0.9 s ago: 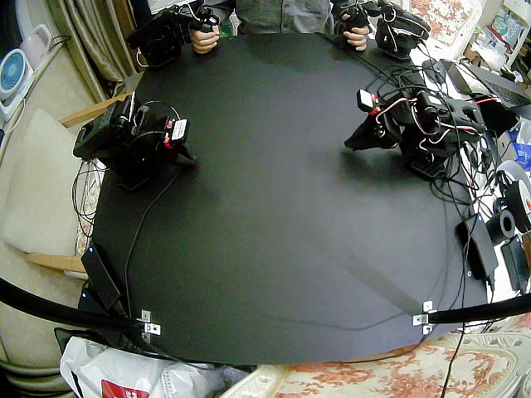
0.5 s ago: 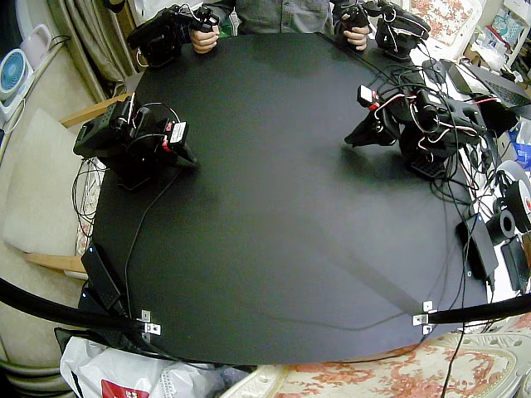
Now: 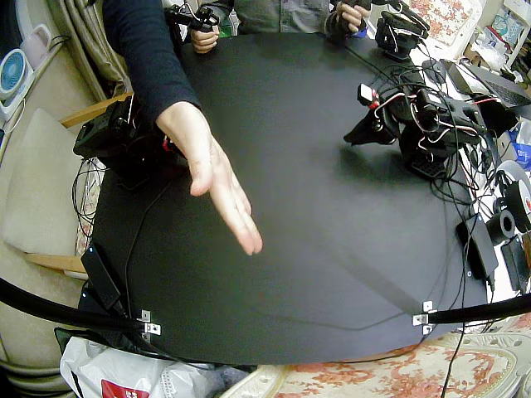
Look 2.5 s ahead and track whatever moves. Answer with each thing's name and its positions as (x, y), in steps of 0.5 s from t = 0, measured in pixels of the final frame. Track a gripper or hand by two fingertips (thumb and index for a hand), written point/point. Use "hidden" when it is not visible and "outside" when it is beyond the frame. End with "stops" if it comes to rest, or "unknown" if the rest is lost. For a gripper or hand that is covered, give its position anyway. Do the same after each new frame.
right gripper: (351, 145)/(344, 138) (295, 146)/(290, 137) (257, 148)/(252, 139) (263, 150)/(258, 143) (299, 149)/(294, 142) (336, 148)/(329, 141)
reaching hand with dark sleeve: (196, 194)/(251, 254) (217, 185)/(271, 244) (185, 176)/(256, 239) (118, 172)/(215, 239) outside outside
operator hand on the left: (217, 29)/(213, 34) (217, 29)/(214, 34) (217, 29)/(214, 34) (218, 29)/(212, 35) (219, 30)/(208, 36) (220, 30)/(203, 38)
operator hand on the right: (343, 5)/(355, 7) outside outside outside outside (342, 18)/(360, 32)

